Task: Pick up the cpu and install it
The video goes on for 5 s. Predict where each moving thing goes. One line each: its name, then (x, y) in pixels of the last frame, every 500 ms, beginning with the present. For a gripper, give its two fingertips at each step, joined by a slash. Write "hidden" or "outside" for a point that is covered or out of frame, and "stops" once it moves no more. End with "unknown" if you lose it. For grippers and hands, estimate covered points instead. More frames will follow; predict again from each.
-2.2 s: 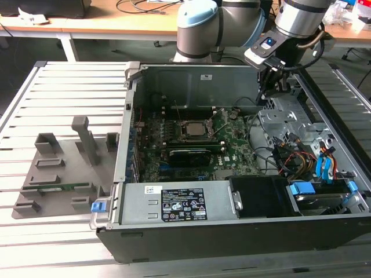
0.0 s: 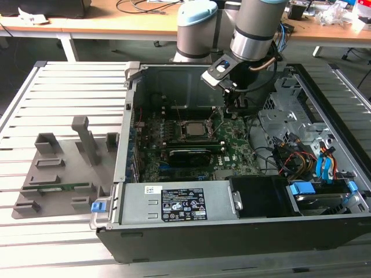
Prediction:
metal CPU socket load plate: (216, 121) (214, 120) (212, 119) (209, 120) (206, 120) (203, 120) (201, 122) (200, 123) (198, 124) (197, 125) (197, 127)
gripper: (225, 120)/(225, 119) (221, 120)/(221, 120) (217, 120)/(216, 120) (213, 120)/(213, 120) (209, 121)/(209, 121) (201, 123)/(201, 123) (195, 124)/(195, 124) (193, 125)/(193, 125) (191, 125)/(191, 125) (190, 127)/(190, 127) (189, 129)/(189, 129)

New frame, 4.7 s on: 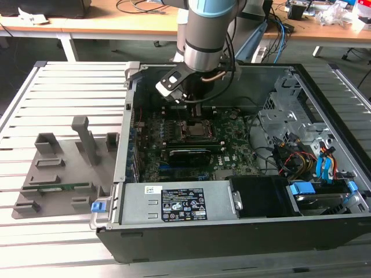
gripper: (190, 128)/(190, 128) (188, 130)/(188, 130) (188, 131)/(188, 131) (191, 131)/(191, 131) (196, 130)/(196, 130) (197, 127)/(197, 127) (197, 124)/(197, 124) (198, 120)/(198, 120) (198, 117)/(198, 117) stops

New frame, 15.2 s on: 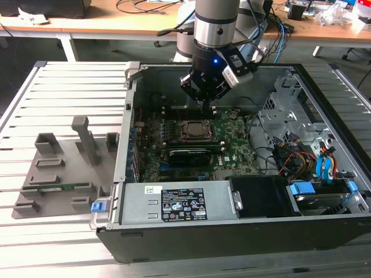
gripper: (203, 114)/(203, 114) (200, 114)/(200, 115) (194, 115)/(194, 115) (181, 114)/(180, 114) (173, 114)/(172, 114) (171, 111)/(171, 111) (172, 110)/(171, 110) (174, 110)/(174, 110) (176, 110)/(176, 110) (179, 110)/(178, 110) (181, 109)/(181, 109)

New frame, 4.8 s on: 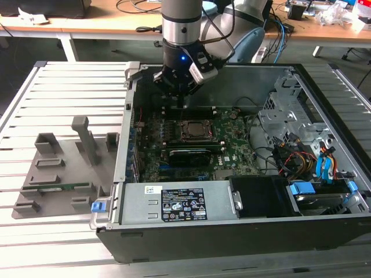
thin metal socket lever: (183, 111) (185, 112) (188, 113) (190, 114) (193, 115) (193, 115) (193, 115) (193, 116) stops
gripper: (180, 109)/(180, 109) (183, 109)/(183, 109) (185, 109)/(185, 109) (188, 109)/(188, 109) (191, 109)/(190, 109) (194, 109)/(194, 109) (192, 113)/(192, 113) (192, 115)/(192, 115) (194, 116)/(193, 116) (195, 117)/(195, 117) (199, 118)/(198, 118)

